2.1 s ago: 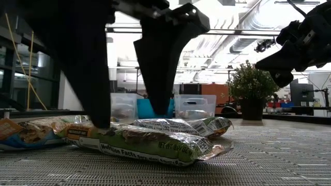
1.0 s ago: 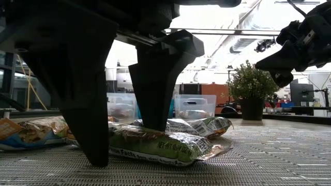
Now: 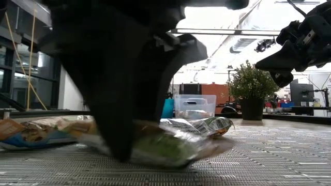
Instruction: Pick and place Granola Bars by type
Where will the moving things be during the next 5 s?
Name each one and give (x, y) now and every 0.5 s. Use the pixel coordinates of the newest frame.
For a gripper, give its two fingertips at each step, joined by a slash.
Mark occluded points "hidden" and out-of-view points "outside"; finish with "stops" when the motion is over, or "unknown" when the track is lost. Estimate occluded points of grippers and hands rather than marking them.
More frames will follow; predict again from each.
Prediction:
green granola bar: (147, 143) (189, 13) hidden hidden hidden (197, 63) (192, 82) (192, 90) (192, 94) (191, 96) (193, 103)
robot's left gripper: (145, 149)/(123, 157) (210, 22)/(202, 11) outside outside (205, 38)/(207, 38) (200, 63)/(201, 63) (196, 82)/(197, 82) (195, 91)/(196, 91) (196, 94)/(198, 94) (194, 95)/(195, 95) (193, 96)/(194, 96)

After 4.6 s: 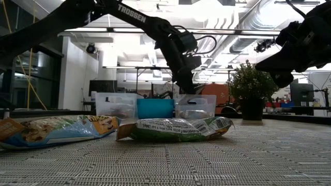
green granola bar: (191, 96) (193, 105) (193, 108) stops
robot's left gripper: (193, 96)/(194, 96) (193, 96)/(195, 96) (194, 86)/(197, 84) (180, 56)/(183, 52) (151, 15)/(155, 9) outside (58, 12)/(71, 1) (47, 73)/(69, 61) (44, 105)/(68, 91) (44, 139)/(78, 126) (37, 149)/(68, 142)

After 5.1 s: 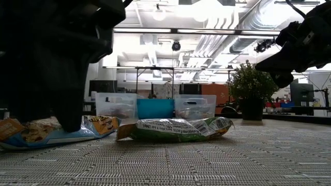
blue granola bar: (57, 132) (63, 130) (81, 104) hidden hidden hidden (184, 45) (188, 58) (193, 74) (197, 87) (197, 95)
green granola bar: (175, 130) (181, 130) (184, 130) stops
robot's left gripper: (37, 153)/(66, 148) (49, 150)/(64, 148) (75, 115)/(82, 113) (173, 15)/(182, 5) outside (217, 1)/outside (182, 43)/(183, 43) (182, 79)/(181, 79) (193, 84)/(194, 85) (191, 85)/(192, 86) (189, 99)/(190, 99)

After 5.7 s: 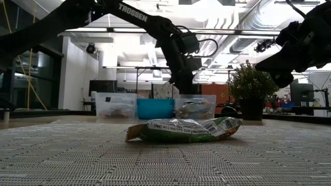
robot's left gripper: (191, 98)/(193, 98) (189, 91)/(192, 90) (187, 69)/(189, 66) (179, 38)/(179, 30) (179, 5)/outside outside (191, 23)/outside (186, 56)/(213, 35) (185, 68)/(211, 51) (179, 89)/(205, 78) (184, 94)/(211, 85)

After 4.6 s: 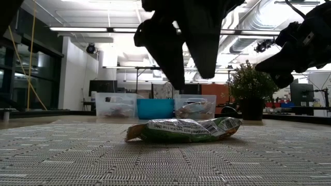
green granola bar: (184, 130) (184, 130) (184, 130) (184, 130) (184, 130) (182, 130) (182, 129) (199, 119) (216, 109) hidden hidden
robot's left gripper: (179, 90)/(206, 80) (175, 102)/(200, 98) (179, 116)/(194, 121) (183, 119)/(198, 122) (183, 129)/(202, 132) (183, 141)/(203, 147) (185, 142)/(197, 146) (188, 142)/(195, 145) (210, 126)/(219, 126) outside outside

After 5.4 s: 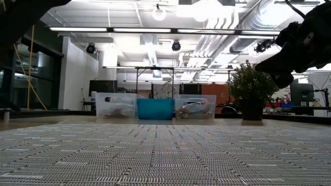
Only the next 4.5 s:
green granola bar: hidden hidden hidden hidden (195, 71) (195, 78) (195, 86) (195, 93) (195, 103) (195, 104)
robot's left gripper: outside outside (190, 8)/(191, 5) (187, 26)/(188, 24) (200, 62)/(201, 63) (194, 84)/(193, 84) (195, 92)/(195, 92) (196, 96)/(196, 96) (195, 97)/(196, 97) (194, 96)/(194, 95)

